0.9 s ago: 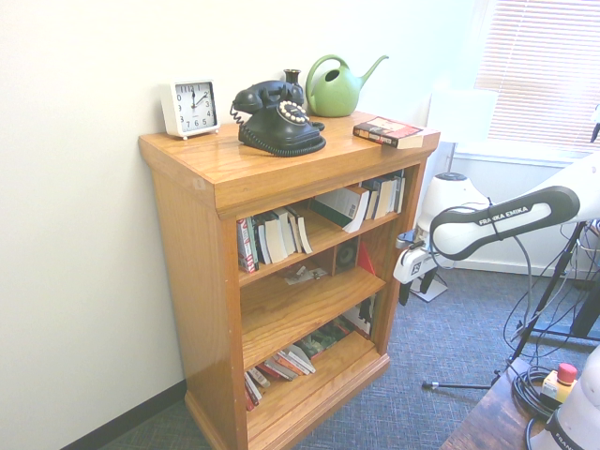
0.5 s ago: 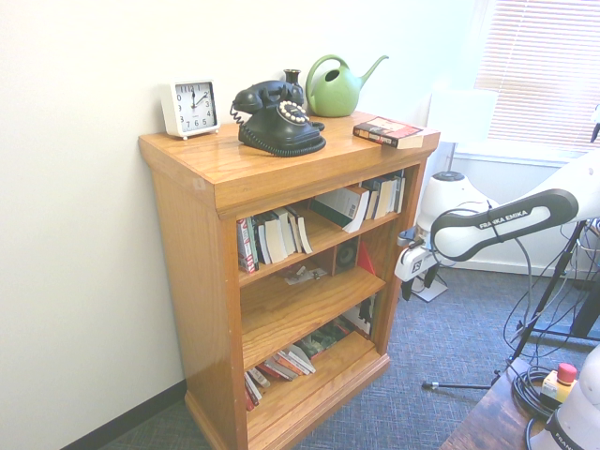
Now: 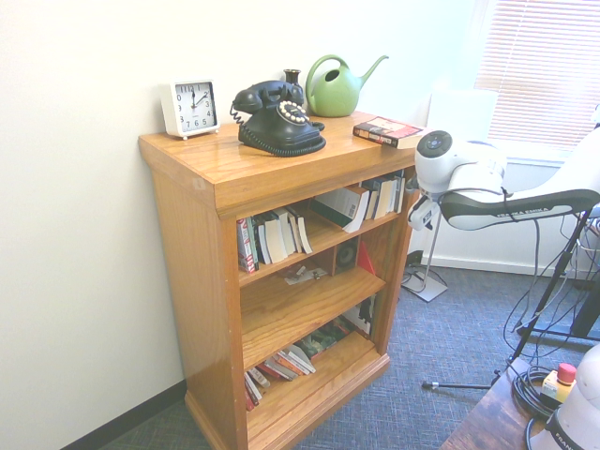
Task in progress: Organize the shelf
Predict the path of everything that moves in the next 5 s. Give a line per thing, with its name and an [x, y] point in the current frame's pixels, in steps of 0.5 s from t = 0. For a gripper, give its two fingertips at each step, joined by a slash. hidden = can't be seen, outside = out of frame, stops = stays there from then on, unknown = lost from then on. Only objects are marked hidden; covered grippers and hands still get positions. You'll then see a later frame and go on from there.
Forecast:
red and black paperback book: [389, 132] [389, 132] [389, 132] [389, 132] [389, 132] [389, 132] [389, 132] [389, 132] [393, 132] [411, 133] [418, 164]
gripper: [449, 203]/[430, 223] [452, 155]/[436, 182] [431, 130]/[420, 158] [430, 131]/[421, 160] [421, 125]/[414, 155] [403, 122]/[397, 151] [407, 123]/[401, 148] [403, 134]/[400, 148] [403, 139]/[403, 144] [428, 132]/[426, 137] [449, 160]/[446, 164]

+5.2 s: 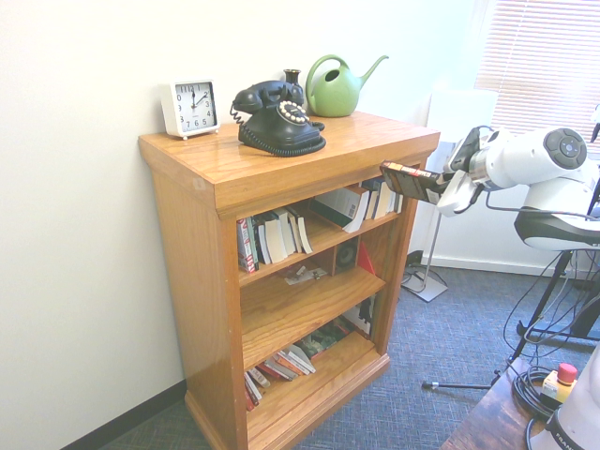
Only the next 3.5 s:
red and black paperback book: [414, 184] [379, 219] [349, 231] [333, 231] [325, 229] [319, 228] [313, 226] [308, 224]
gripper: [437, 180]/[435, 184] [402, 214]/[400, 218] [369, 224]/[368, 227] [353, 229]/[351, 231] [347, 227]/[345, 228] [327, 226]/[325, 228] [325, 226]/[323, 227] [330, 235]/[323, 241]

